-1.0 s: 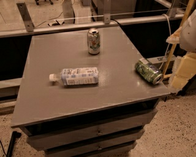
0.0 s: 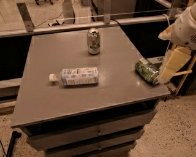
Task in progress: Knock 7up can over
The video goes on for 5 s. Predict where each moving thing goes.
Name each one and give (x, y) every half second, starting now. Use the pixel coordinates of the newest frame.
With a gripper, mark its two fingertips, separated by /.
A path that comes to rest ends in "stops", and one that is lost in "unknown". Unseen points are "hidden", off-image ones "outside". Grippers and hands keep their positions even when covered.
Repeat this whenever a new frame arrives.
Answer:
robot gripper with yellow fingers: (162, 81)/(159, 37) (148, 68)/(150, 29) (124, 59)/(129, 22) (100, 50)/(109, 16) (95, 50)/(106, 19) (91, 49)/(104, 22) (87, 48)/(101, 24) (83, 48)/(99, 25) (81, 48)/(97, 26) (81, 45)/(95, 28) (85, 40)/(91, 32)

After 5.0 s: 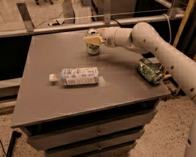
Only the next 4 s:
silver and green 7up can: (93, 42) (95, 37) (95, 23) (87, 18) (75, 27) (76, 40) (76, 49) (79, 54) (80, 56)
robot gripper with yellow fingers: (85, 40)/(91, 32) (87, 35)/(92, 27) (86, 23)/(91, 16) (78, 21)/(82, 13) (67, 32)/(70, 23) (70, 47)/(71, 36) (70, 57)/(71, 46) (72, 64)/(73, 46) (75, 67)/(76, 45)

